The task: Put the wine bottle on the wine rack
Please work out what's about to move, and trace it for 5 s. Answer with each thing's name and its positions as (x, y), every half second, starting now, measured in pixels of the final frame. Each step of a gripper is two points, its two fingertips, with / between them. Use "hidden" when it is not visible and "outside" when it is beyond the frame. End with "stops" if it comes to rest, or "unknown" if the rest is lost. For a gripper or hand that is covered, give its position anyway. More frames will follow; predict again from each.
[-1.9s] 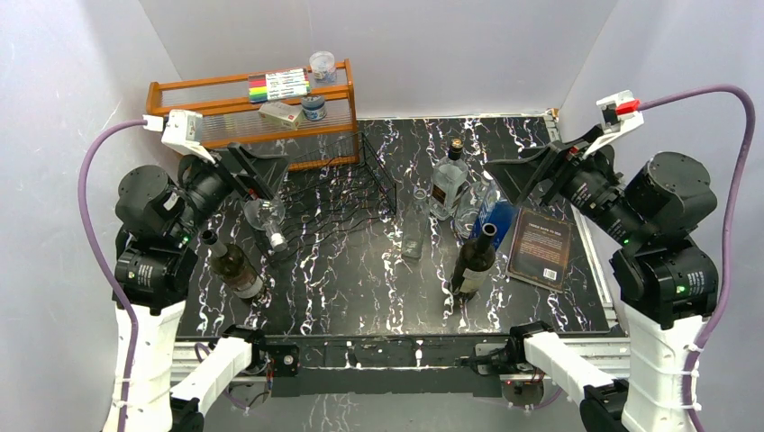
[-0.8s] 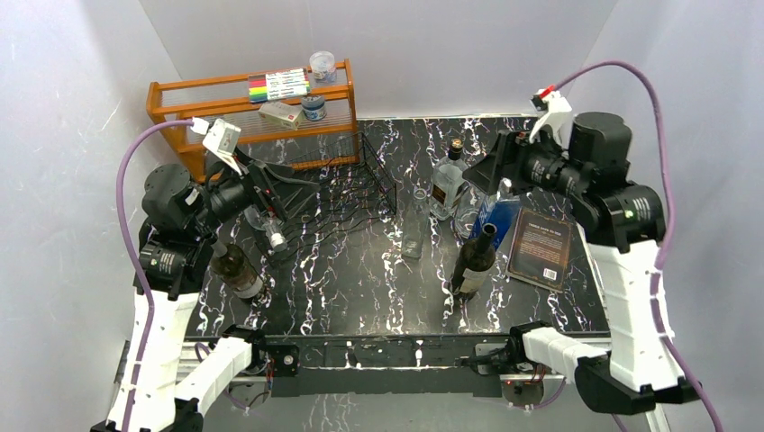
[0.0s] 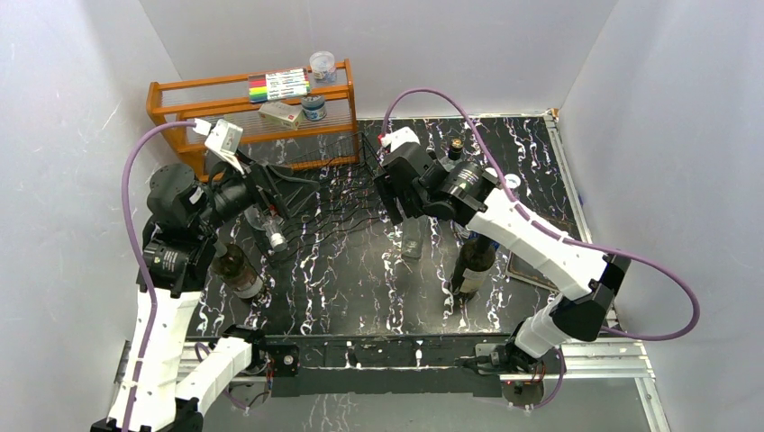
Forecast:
clear glass bottle: (414, 228) (414, 228) (418, 231) (412, 242) (395, 260) (383, 271) (379, 265) (378, 224) (380, 214) (383, 214) (387, 214)
robot's left gripper: (292, 170)/(318, 182) (293, 170)/(320, 181) (314, 179)/(335, 184) (362, 232)/(385, 246) (368, 256)/(383, 280) (375, 264)/(382, 289) (368, 252)/(373, 272) (361, 200)/(368, 222) (361, 195)/(363, 216) (365, 195)/(366, 215) (365, 201)/(364, 222)
robot's right gripper: (397, 208)/(429, 193) (405, 199)/(435, 190) (412, 201)/(425, 198) (410, 213)/(423, 209) (396, 232)/(406, 228) (389, 236)/(399, 232) (386, 233)/(400, 227) (384, 226)/(409, 212) (384, 224)/(412, 208) (377, 235)/(400, 221) (379, 242)/(397, 230)

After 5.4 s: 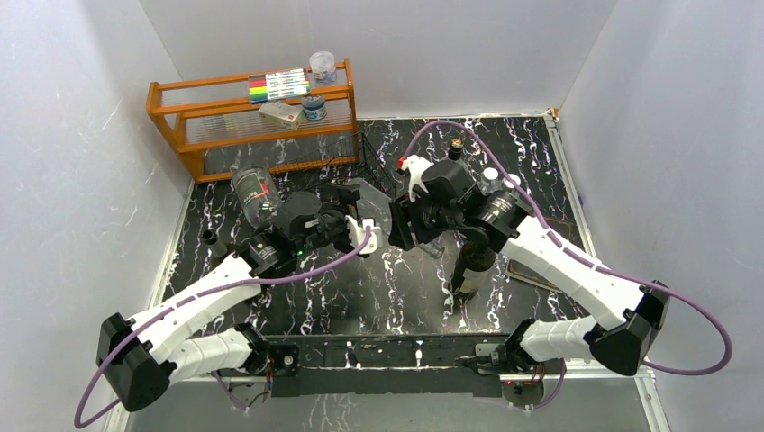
clear glass bottle: (389, 215) (380, 230) (367, 249) (337, 268) (316, 269) (304, 267) (299, 262) (296, 259) (293, 262) stops
robot's left gripper: (359, 187)/(366, 225) (334, 160)/(362, 200) (288, 140)/(329, 176) (293, 146)/(333, 177) (290, 147)/(331, 176) (286, 154)/(327, 182) (288, 156)/(328, 183) (287, 156)/(328, 184) (283, 156)/(325, 184) (280, 158)/(321, 186) (276, 160)/(318, 187)
robot's right gripper: (390, 240)/(409, 228) (396, 244)/(416, 234) (374, 274)/(392, 260) (347, 295)/(364, 280) (311, 288)/(329, 277) (302, 284)/(321, 275) (290, 269)/(308, 261) (286, 266)/(305, 259) (288, 273)/(312, 262) (291, 289)/(315, 276) (296, 292)/(316, 282)

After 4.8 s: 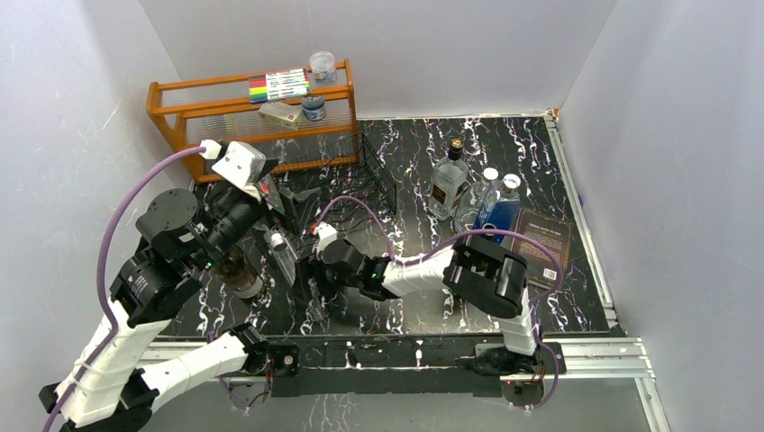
clear glass bottle: (290, 267) (291, 267) (289, 251) (283, 244) (282, 243) (280, 241) (276, 238) stops
robot's left gripper: (279, 160)/(321, 187) (275, 161)/(318, 187) (278, 161)/(320, 187) (279, 161)/(321, 187) (277, 162)/(319, 188) (281, 160)/(323, 186) (281, 158)/(323, 185) (274, 148)/(318, 174) (274, 148)/(316, 175) (325, 177)/(360, 200) (334, 195)/(368, 213)
robot's right gripper: (292, 290)/(316, 277) (294, 290)/(314, 280) (287, 266)/(307, 260) (279, 258)/(301, 254) (290, 272)/(311, 266) (284, 271)/(291, 269) (278, 262)/(293, 260) (292, 255)/(315, 247) (362, 200)/(397, 192) (438, 197)/(479, 195) (465, 214)/(507, 214)

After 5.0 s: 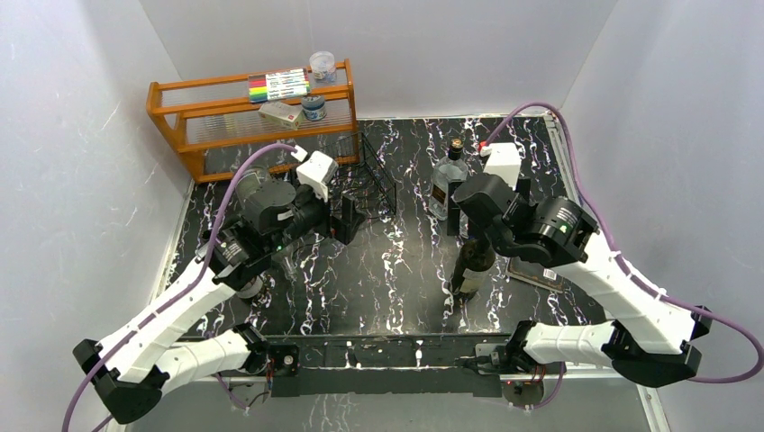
dark wine bottle with cream label: (474, 263) (474, 263) (471, 261) (437, 263) (393, 270) (378, 279) (373, 276) (371, 272) (371, 270) (375, 239) (388, 216)
robot's left gripper: (332, 194)/(366, 214) (335, 199)/(368, 216) (340, 199)/(372, 218) (358, 217)/(383, 240) (365, 243)/(384, 270) (377, 265)/(388, 293) (376, 267)/(386, 295) (378, 259)/(386, 292) (380, 260)/(384, 288) (385, 206)/(387, 239) (384, 196)/(382, 227)
robot's right gripper: (456, 215)/(499, 213) (462, 225)/(498, 226) (473, 230)/(488, 230) (446, 228)/(460, 227) (406, 232)/(417, 231) (400, 236)/(410, 235) (399, 231)/(408, 231) (398, 232)/(407, 232) (397, 232)/(408, 231) (404, 214)/(431, 206) (400, 227)/(426, 218)

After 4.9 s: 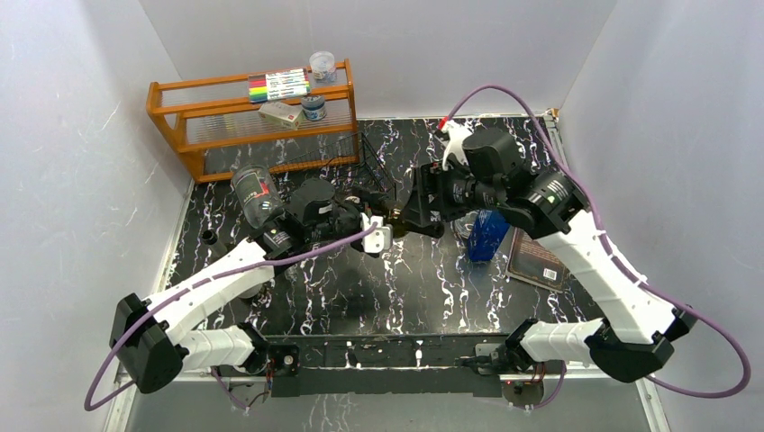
dark wine bottle with cream label: (388, 216) (389, 215) (387, 215) (384, 215) (382, 215) (369, 233) (361, 252) (352, 254) (347, 255) (335, 251) (317, 236)
robot's left gripper: (388, 197)/(388, 230) (383, 195)/(380, 225) (383, 195)/(380, 225) (376, 198)/(371, 228) (368, 185)/(372, 226) (312, 159)/(343, 200) (278, 166)/(320, 194) (269, 174)/(310, 199) stops
robot's right gripper: (401, 214)/(429, 206) (399, 232)/(422, 223) (391, 242)/(411, 234) (393, 246)/(403, 241) (400, 245)/(410, 239) (405, 252)/(415, 245) (391, 277)/(400, 269) (385, 294)/(395, 287) (372, 294)/(382, 287) (365, 292)/(375, 286) (340, 276)/(351, 271)

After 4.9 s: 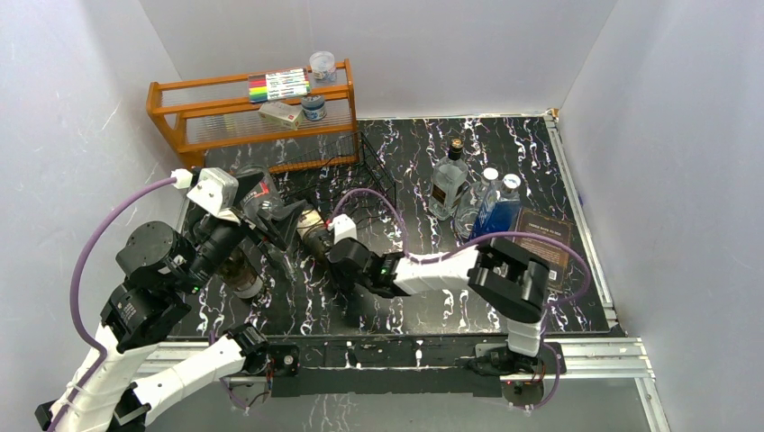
dark wine bottle with cream label: (319, 239) (312, 228) (306, 220) stops
blue square bottle: (493, 223) (493, 223) (493, 223) (493, 223) (493, 223) (493, 223) (493, 223) (493, 223) (490, 224) (462, 236) (432, 246)
robot's left gripper: (265, 172)/(307, 199) (268, 173)/(309, 200) (272, 173)/(313, 201) (272, 172)/(312, 201) (273, 172)/(313, 201) (280, 177)/(319, 205) (293, 183)/(330, 211) (311, 191)/(344, 219) (312, 198)/(347, 221) (342, 221)/(371, 242) (364, 231)/(386, 256)
robot's right gripper: (329, 271)/(340, 266) (315, 256)/(326, 252) (306, 253)/(328, 245) (302, 252)/(331, 241) (319, 232)/(350, 221) (411, 166)/(451, 166) (494, 148)/(536, 157) (486, 187)/(526, 191) (485, 208)/(514, 208) (463, 221)/(489, 219) (434, 223)/(455, 223)

